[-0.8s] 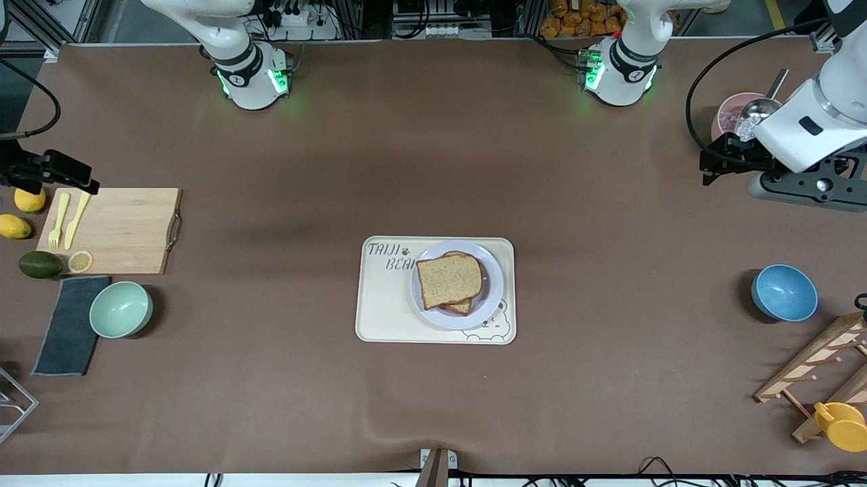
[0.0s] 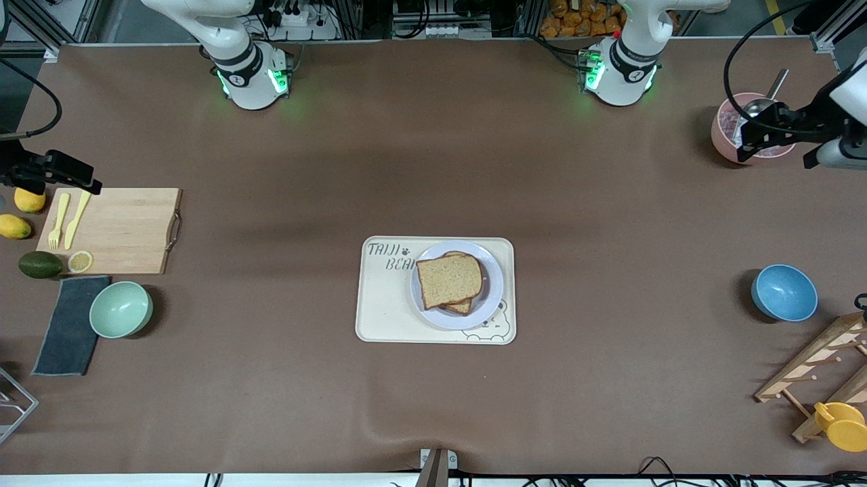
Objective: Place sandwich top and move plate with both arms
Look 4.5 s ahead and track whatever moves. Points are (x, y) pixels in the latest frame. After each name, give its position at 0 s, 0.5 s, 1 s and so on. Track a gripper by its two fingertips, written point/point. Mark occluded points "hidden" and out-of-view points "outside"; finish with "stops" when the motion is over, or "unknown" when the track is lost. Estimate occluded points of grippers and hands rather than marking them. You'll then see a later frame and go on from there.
robot's left gripper: (742, 157)/(802, 163) (750, 147)/(810, 151) (747, 146)/(805, 148) (739, 148)/(798, 150) (727, 173)/(783, 174) (734, 176)/(792, 176) stops
robot's right gripper: (45, 189)/(98, 189) (47, 190)/(99, 189) (47, 190)/(99, 189) (47, 193)/(99, 192) (48, 193)/(100, 193) (50, 196)/(102, 196) (57, 196)/(108, 197) (87, 209)/(137, 208) (115, 225)/(162, 221) (143, 241)/(189, 240)

